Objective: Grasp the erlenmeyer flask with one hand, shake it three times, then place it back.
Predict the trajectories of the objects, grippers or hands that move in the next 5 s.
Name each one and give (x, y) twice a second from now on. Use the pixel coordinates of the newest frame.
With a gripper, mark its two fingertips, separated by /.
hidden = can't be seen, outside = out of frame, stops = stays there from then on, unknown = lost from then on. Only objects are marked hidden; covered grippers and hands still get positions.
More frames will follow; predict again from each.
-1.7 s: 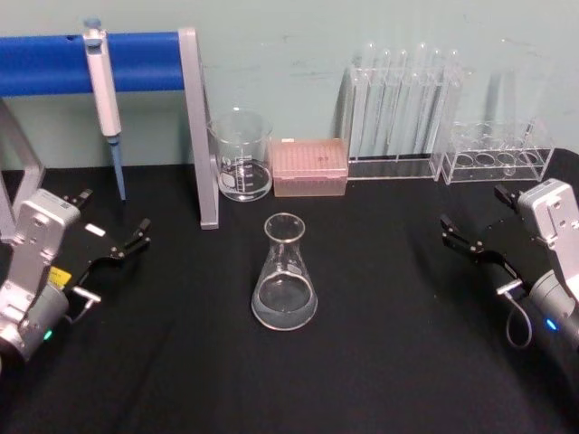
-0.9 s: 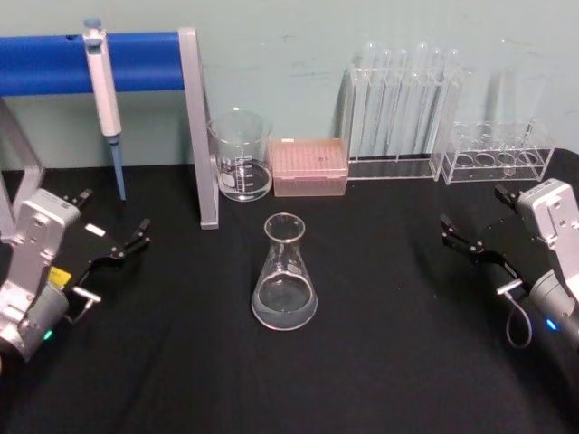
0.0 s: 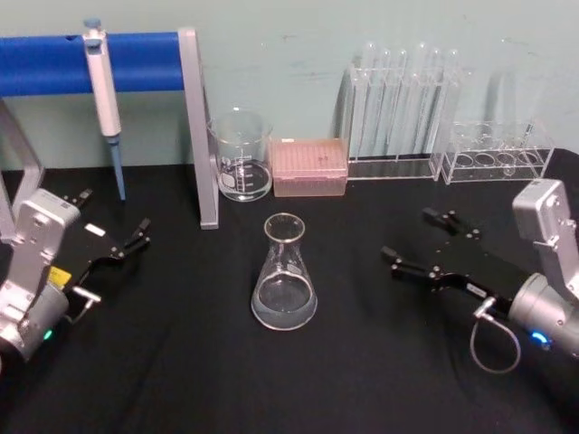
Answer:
glass erlenmeyer flask: (284, 276) (284, 276) (284, 276) (284, 276) (284, 276) (284, 276) (284, 276) (285, 274) (287, 273) (293, 254) (306, 221)
robot's right gripper: (390, 252)/(430, 216) (337, 272)/(370, 229) (296, 278)/(327, 232) (273, 270)/(304, 226) (263, 264)/(294, 220) (259, 262)/(289, 218) (258, 262)/(288, 219) (262, 254)/(283, 224) (266, 249)/(280, 229) (271, 231)/(286, 212) (286, 190)/(303, 171)

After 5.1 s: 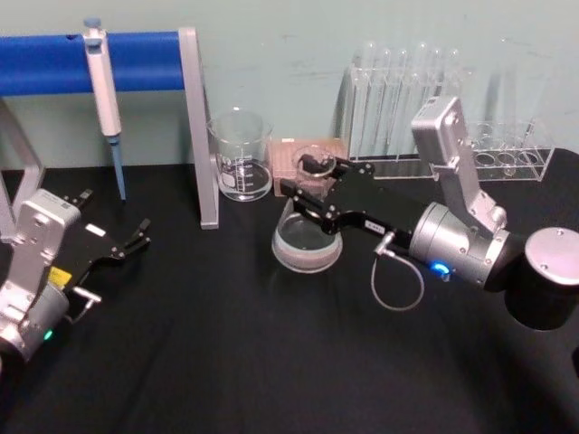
glass erlenmeyer flask: (309, 213) (321, 195) (325, 192) (326, 193) (324, 195) (304, 210) (283, 225) (265, 240) (253, 259) (280, 233) (318, 201)
robot's right gripper: (288, 185)/(306, 165) (302, 164)/(321, 145) (306, 159)/(326, 141) (307, 160)/(327, 143) (306, 163)/(325, 145) (303, 164)/(323, 146) (273, 183)/(291, 164) (238, 210)/(255, 188) (225, 231)/(241, 206) (248, 203)/(265, 181) (301, 166)/(321, 149)

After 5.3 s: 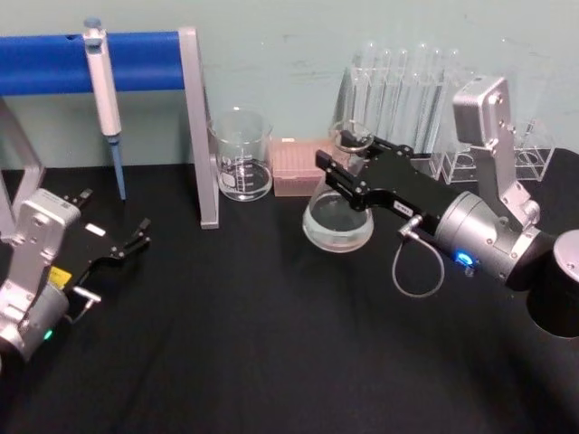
glass erlenmeyer flask: (342, 191) (350, 189) (338, 193) (298, 218) (267, 245) (259, 249) (287, 230) (331, 205) (353, 194) (359, 194) (336, 201)
robot's right gripper: (326, 157)/(347, 141) (342, 152)/(364, 137) (320, 160)/(340, 144) (277, 186)/(295, 166) (239, 215)/(256, 192) (226, 227)/(242, 202) (268, 193)/(286, 173) (315, 167)/(335, 149) (352, 156)/(374, 141) (348, 158)/(369, 142) (319, 166)/(339, 149)

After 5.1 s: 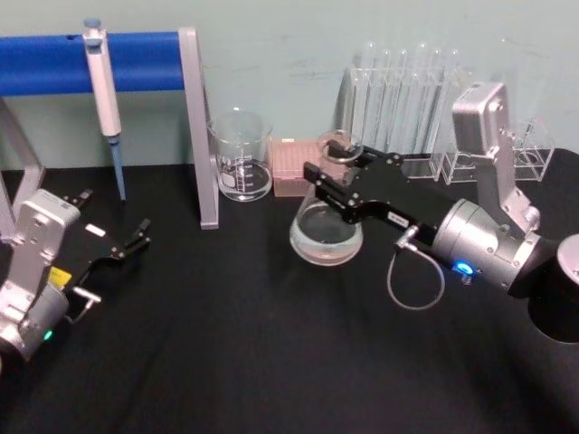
glass erlenmeyer flask: (330, 203) (309, 217) (295, 229) (290, 237) (287, 249) (287, 262) (287, 272) (286, 279) stops
robot's right gripper: (312, 169)/(332, 151) (281, 188)/(300, 168) (274, 198)/(292, 177) (268, 206)/(285, 186) (266, 218)/(283, 198) (266, 233)/(282, 213) (265, 243)/(281, 224) (264, 252)/(279, 233) (264, 254)/(280, 235) (264, 255)/(280, 236) (260, 260)/(284, 231)

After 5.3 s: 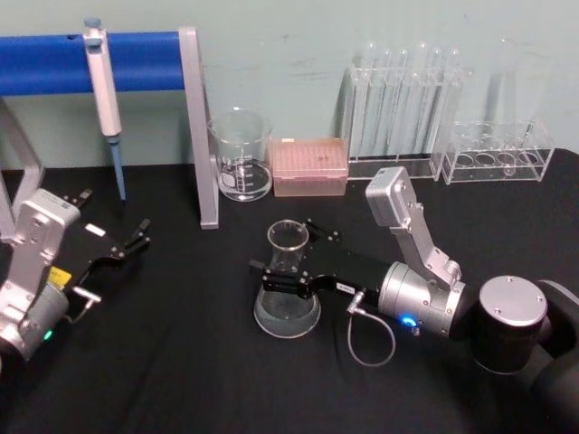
robot's right gripper: (257, 265)/(288, 228) (257, 267)/(290, 226) (284, 275)/(316, 233) (326, 277)/(358, 234) (358, 234)/(399, 201) (378, 208)/(427, 189) (374, 225)/(423, 208) (371, 229)/(420, 212) stops

